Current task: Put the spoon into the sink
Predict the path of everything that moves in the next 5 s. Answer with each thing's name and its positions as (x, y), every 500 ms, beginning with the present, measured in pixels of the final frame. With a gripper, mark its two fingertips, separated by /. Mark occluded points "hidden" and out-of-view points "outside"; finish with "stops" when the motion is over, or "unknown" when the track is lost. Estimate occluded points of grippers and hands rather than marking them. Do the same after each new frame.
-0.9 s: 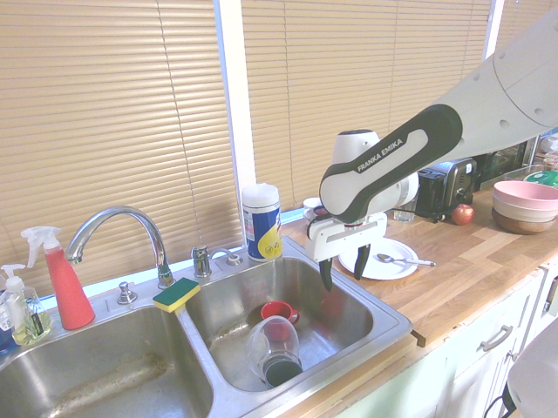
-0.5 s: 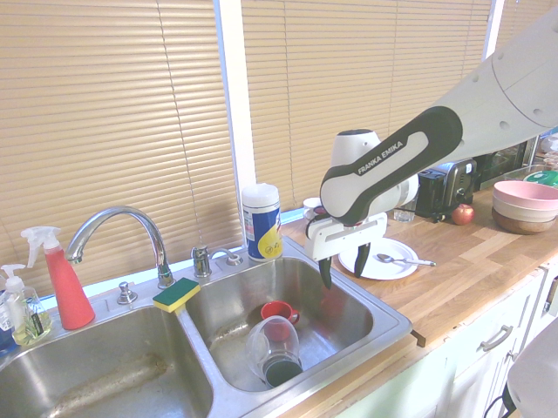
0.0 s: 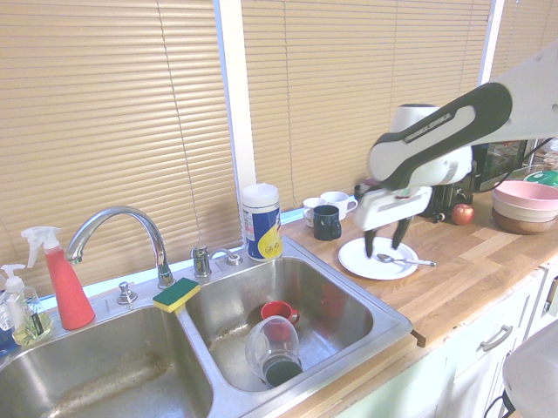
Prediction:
metal spoon: (405, 260) (405, 260) (405, 260) (405, 260) (405, 260) (404, 260) (402, 262) (392, 259) (379, 255) (366, 252) (339, 269)
robot gripper: (370, 258)/(394, 249) (395, 250)/(412, 240) (397, 259)/(412, 247) (398, 267)/(413, 255) (401, 269)/(414, 259) (403, 267)/(411, 261) (405, 267)/(409, 263) (395, 263)/(399, 260) (381, 259)/(385, 256) (367, 255)/(371, 252) (341, 273)/(344, 269)

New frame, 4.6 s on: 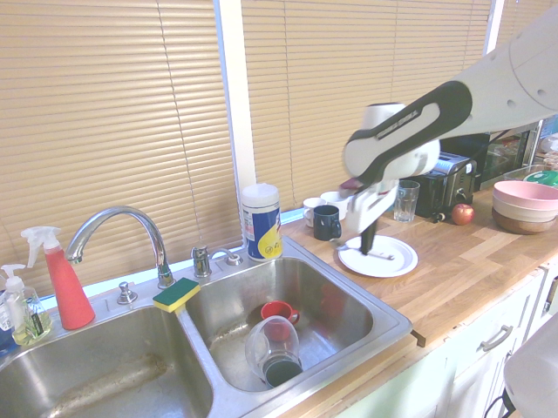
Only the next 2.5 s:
metal spoon: (364, 251) (333, 274) (303, 297) (279, 318) (278, 325) (275, 325)
robot gripper: (364, 254)/(368, 251) (335, 278)/(338, 274) (305, 301)/(308, 297) (282, 323)/(285, 319) (280, 330)/(284, 327) (277, 331)/(282, 327)

